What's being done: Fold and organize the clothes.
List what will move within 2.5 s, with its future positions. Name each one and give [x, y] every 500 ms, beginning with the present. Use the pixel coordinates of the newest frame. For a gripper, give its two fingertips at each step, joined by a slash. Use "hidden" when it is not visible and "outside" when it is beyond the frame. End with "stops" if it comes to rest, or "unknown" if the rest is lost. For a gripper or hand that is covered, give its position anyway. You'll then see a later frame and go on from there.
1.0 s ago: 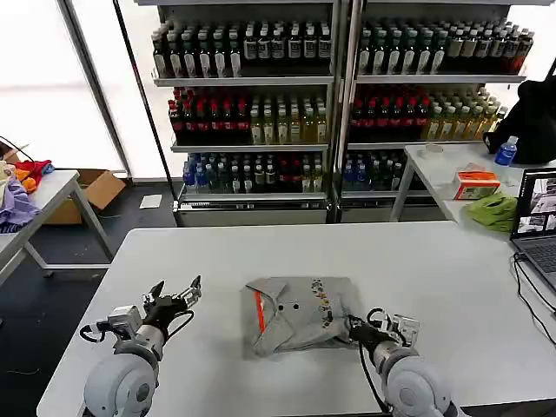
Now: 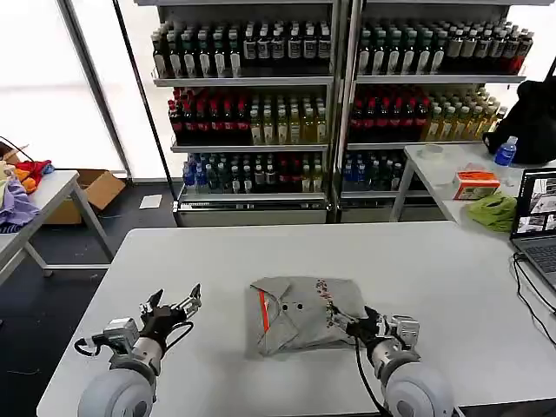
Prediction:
robot's left gripper: [168, 288]/[199, 283] [166, 293]/[198, 288] [169, 291]/[201, 285] [157, 273]/[190, 267] [151, 271]/[184, 267] [148, 270]/[182, 266]
robot's right gripper: [332, 302]/[362, 303] [319, 311]/[348, 312] [326, 301]/[355, 301] [399, 270]/[434, 268] [427, 266]/[464, 265] [432, 269]/[471, 268]

